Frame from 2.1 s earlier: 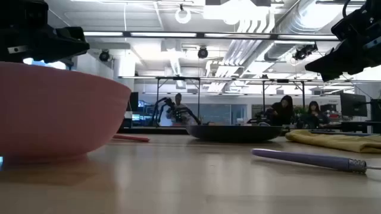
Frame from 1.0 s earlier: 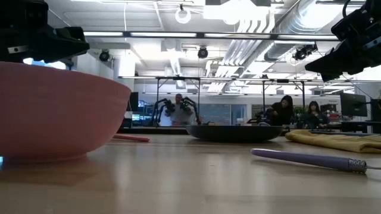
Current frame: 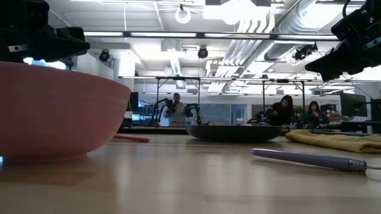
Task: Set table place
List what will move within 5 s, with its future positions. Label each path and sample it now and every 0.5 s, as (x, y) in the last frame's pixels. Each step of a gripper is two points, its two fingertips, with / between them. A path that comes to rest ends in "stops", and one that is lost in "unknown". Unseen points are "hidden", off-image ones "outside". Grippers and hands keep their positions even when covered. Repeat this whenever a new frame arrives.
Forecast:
pink bowl: (55, 111) (55, 111) (55, 111) (55, 111) (55, 111) (55, 111) (55, 111) (55, 111) (64, 105) (113, 76) (161, 47)
robot's left gripper: (88, 45)/(87, 46) (94, 49)/(94, 49) (100, 42)/(100, 42) (105, 41)/(105, 41) (97, 52)/(97, 52) (38, 83)/(33, 81) (83, 69)/(65, 64) (82, 106)/(64, 106) (74, 111)/(73, 111) (150, 55)/(150, 55) (169, 25)/(169, 25)
robot's right gripper: (306, 68)/(306, 68) (306, 68)/(306, 68) (296, 35)/(296, 35) (285, 44)/(285, 44) (275, 15)/(275, 15) (267, 3)/(267, 4) (264, 11)/(264, 13) (264, 11)/(264, 13) (264, 11)/(265, 14) (263, 11)/(263, 11) (237, 5)/(237, 5)

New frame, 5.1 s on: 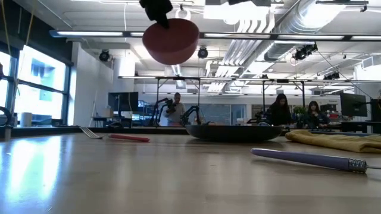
pink bowl: (171, 42) (169, 43) (171, 41) (173, 41) (176, 43) (202, 57) (228, 74) (232, 92) (232, 115) (232, 120) (232, 121)
robot's left gripper: (167, 27)/(167, 27) (166, 28)/(166, 28) (169, 26)/(169, 26) (170, 26)/(170, 26) (171, 26)/(171, 26) (177, 12)/(178, 16) outside/(157, 3) (143, 13)/(143, 16) (142, 11)/(142, 13) (141, 15)/(140, 17) (141, 15)/(140, 17)
robot's right gripper: (228, 3)/(228, 3) (208, 17)/(211, 17) (197, 26)/(203, 27) (194, 37)/(200, 38) (197, 41)/(197, 41) (206, 50)/(206, 50) (240, 69)/(240, 69) (238, 88)/(238, 88) (238, 111)/(238, 111) (238, 114)/(239, 114) (238, 114)/(240, 114)

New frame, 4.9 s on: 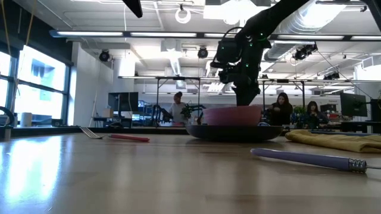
fork with red handle: (115, 136) (115, 136) (115, 136) (115, 136) (115, 136) (115, 136) (115, 133) (133, 117) (140, 113) (137, 129) (142, 130)
robot's left gripper: (141, 15)/(140, 17) (139, 17)/(138, 20) (122, 64)/(116, 68) (126, 104)/(115, 106) (117, 126)/(105, 128) (111, 139)/(99, 142) (103, 142)/(102, 142) (134, 109)/(133, 109) (139, 113)/(139, 113) (140, 127)/(140, 127) (144, 133)/(144, 133)
robot's right gripper: (238, 114)/(239, 114) (241, 90)/(243, 92) (247, 47)/(249, 51) (246, 40)/(248, 45) stops

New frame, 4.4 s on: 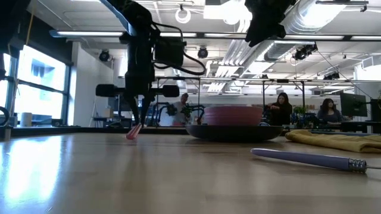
fork with red handle: (136, 129) (141, 130) (146, 130) (150, 131) (151, 131) (151, 133) (152, 136) (152, 136) (153, 137) (150, 137) (148, 137)
robot's left gripper: (140, 127)/(140, 127) (145, 132)/(145, 132) (146, 133)/(146, 133) (154, 132)/(154, 132) (153, 132)/(152, 132) (153, 132)/(152, 132) (158, 131)/(149, 133) (166, 124)/(165, 124) (154, 135)/(154, 135) (153, 136)/(153, 136) (151, 132)/(151, 132)

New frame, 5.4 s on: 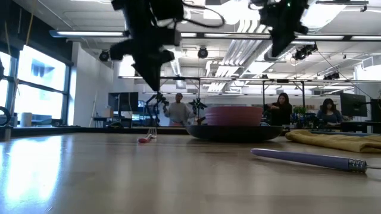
pink bowl: (233, 121) (233, 121) (233, 121) (224, 120) (211, 120) (205, 119) stops
dark plate: (234, 133) (234, 133) (234, 133) (225, 133) (213, 133) (208, 133) stops
robot's left gripper: (157, 91)/(157, 91) (128, 42)/(128, 42) (121, 36)/(121, 36) (121, 36)/(121, 36) (121, 36)/(121, 36) (121, 36)/(121, 36) (125, 55)/(125, 55) (135, 93)/(135, 93) (139, 128)/(139, 128) (145, 134)/(145, 134) (142, 140)/(142, 140)
robot's right gripper: (272, 58)/(273, 58) (277, 105)/(277, 105) (276, 126)/(276, 126) (263, 132)/(263, 132) (258, 132)/(258, 132) (237, 92)/(237, 92) (247, 86)/(247, 86) (258, 71)/(258, 71) (266, 51)/(266, 51) (270, 45)/(270, 45) (271, 43)/(271, 43)

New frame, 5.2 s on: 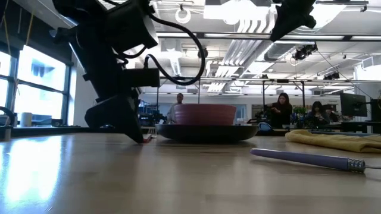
robot's left gripper: (141, 141)/(141, 141) (141, 141)/(141, 141) (161, 86)/(161, 86) (122, 66)/(122, 66) (100, 35)/(100, 35) (100, 30)/(100, 30) (103, 29)/(103, 29) (103, 29)/(103, 29) (105, 28)/(105, 28) outside outside
robot's right gripper: (271, 42)/(271, 42) (274, 39)/(274, 39) (304, 30)/(304, 30) (344, 47)/(344, 47) (374, 79)/(374, 79) outside outside outside (291, 80)/(291, 80) outside outside

